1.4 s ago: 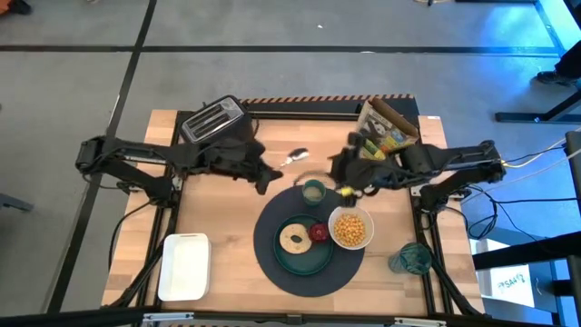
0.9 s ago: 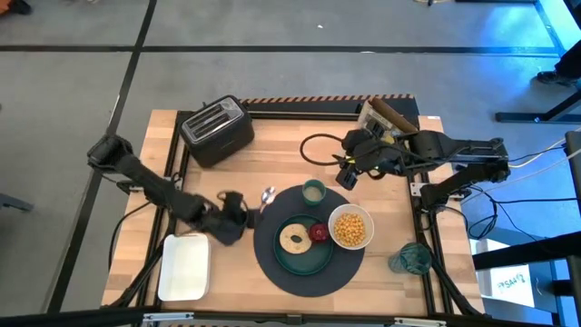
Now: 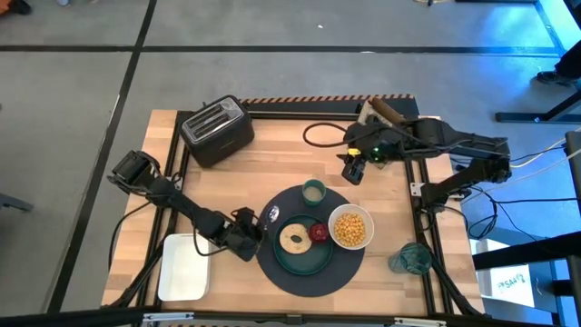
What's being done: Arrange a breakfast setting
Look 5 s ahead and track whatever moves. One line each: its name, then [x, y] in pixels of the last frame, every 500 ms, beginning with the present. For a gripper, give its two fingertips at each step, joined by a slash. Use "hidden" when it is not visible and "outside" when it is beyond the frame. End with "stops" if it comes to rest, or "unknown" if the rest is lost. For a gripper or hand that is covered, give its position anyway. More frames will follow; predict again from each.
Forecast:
robot's left gripper: [270, 233]/[271, 233] [266, 241]/[274, 241] [273, 215]/[279, 218] [257, 154]/[258, 155] [245, 165]/[245, 165] [232, 174]/[232, 175] [223, 174]/[223, 174] [226, 179]/[226, 179] [228, 188]/[228, 188] [229, 191]/[229, 191] [229, 194]/[229, 194]
robot's right gripper: [337, 155]/[344, 143] [346, 155]/[353, 142] [344, 170]/[347, 159] [349, 175]/[349, 173] [376, 168]/[376, 168] [369, 182]/[369, 182] [376, 186]/[376, 186] [374, 188]/[374, 188] [369, 200]/[369, 200] stops

